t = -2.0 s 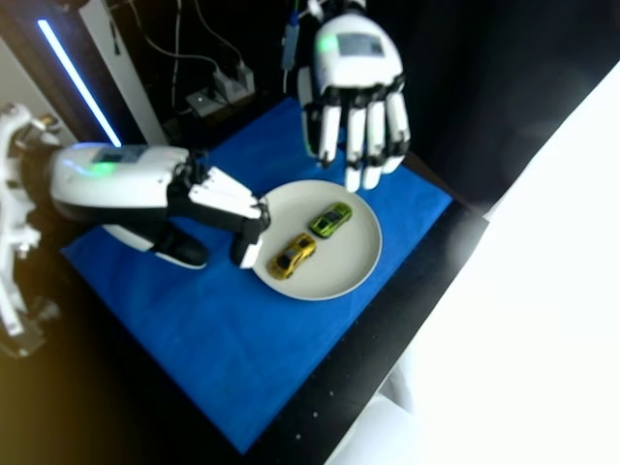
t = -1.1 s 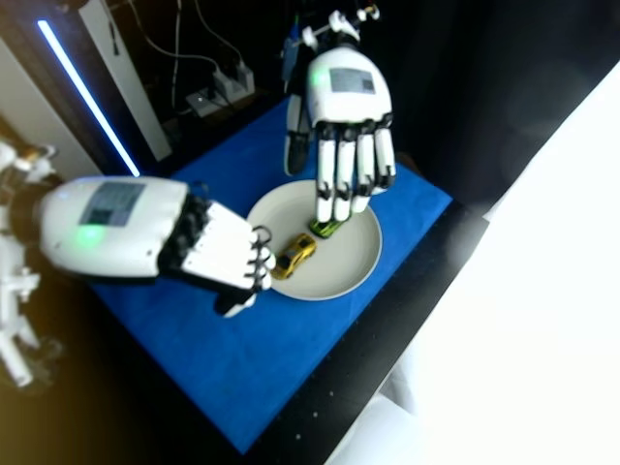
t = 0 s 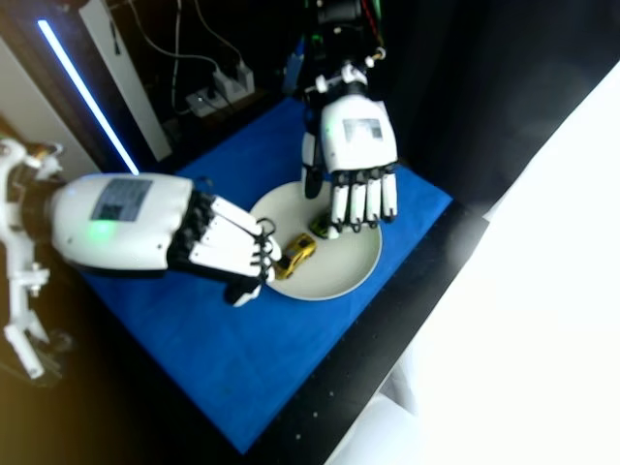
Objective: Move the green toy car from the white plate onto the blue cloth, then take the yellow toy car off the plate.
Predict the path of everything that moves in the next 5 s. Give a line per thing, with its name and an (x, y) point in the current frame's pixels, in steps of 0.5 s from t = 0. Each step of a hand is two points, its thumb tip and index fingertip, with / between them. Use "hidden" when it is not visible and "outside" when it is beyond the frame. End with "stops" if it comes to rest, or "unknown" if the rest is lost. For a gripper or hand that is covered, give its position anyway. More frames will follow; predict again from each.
green toy car: (330, 220) (330, 220) (328, 220) (326, 220) (323, 219) (317, 204) (306, 166) (271, 143) (265, 149) stops
left robot hand: (211, 269)/(232, 301) (211, 269)/(232, 301) (211, 270)/(232, 302) (212, 269)/(233, 301) (213, 267)/(235, 299) (212, 268)/(233, 299) (208, 271)/(229, 303) (210, 274)/(234, 304) (211, 274)/(234, 305) (221, 270)/(241, 300) (243, 266)/(258, 294)
right robot hand: (311, 196)/(332, 235) (314, 200)/(337, 239) (314, 201)/(340, 234) (315, 203)/(338, 231) (317, 206)/(334, 230) (313, 195)/(325, 213) (302, 162)/(310, 175) (285, 134)/(291, 147) (272, 125)/(291, 153) (272, 122)/(301, 155) (281, 127)/(309, 154)

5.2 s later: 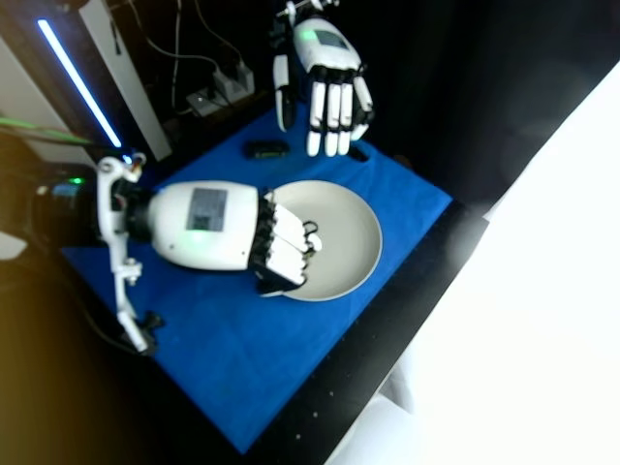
yellow toy car: (293, 256) (293, 256) (293, 256) (293, 256) (293, 256) (293, 256) (293, 257) (294, 258) (295, 260) (296, 268) (289, 264)
left robot hand: (252, 264)/(264, 292) (274, 261)/(298, 288) (276, 259)/(294, 287) (279, 257)/(297, 286) (283, 260)/(304, 289) (286, 263)/(309, 293) (287, 262)/(313, 292) (289, 261)/(318, 289) (291, 260)/(323, 287) (287, 264)/(311, 288) (280, 262)/(303, 288)
right robot hand: (285, 129)/(312, 153) (291, 130)/(303, 140) (292, 131)/(302, 135) stops

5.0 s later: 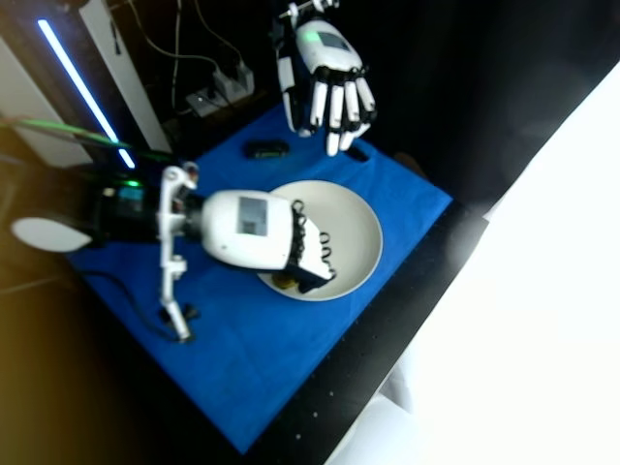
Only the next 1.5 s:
left robot hand: (280, 262)/(303, 288) (213, 243)/(233, 268) (178, 232)/(196, 255) (150, 223)/(168, 243)

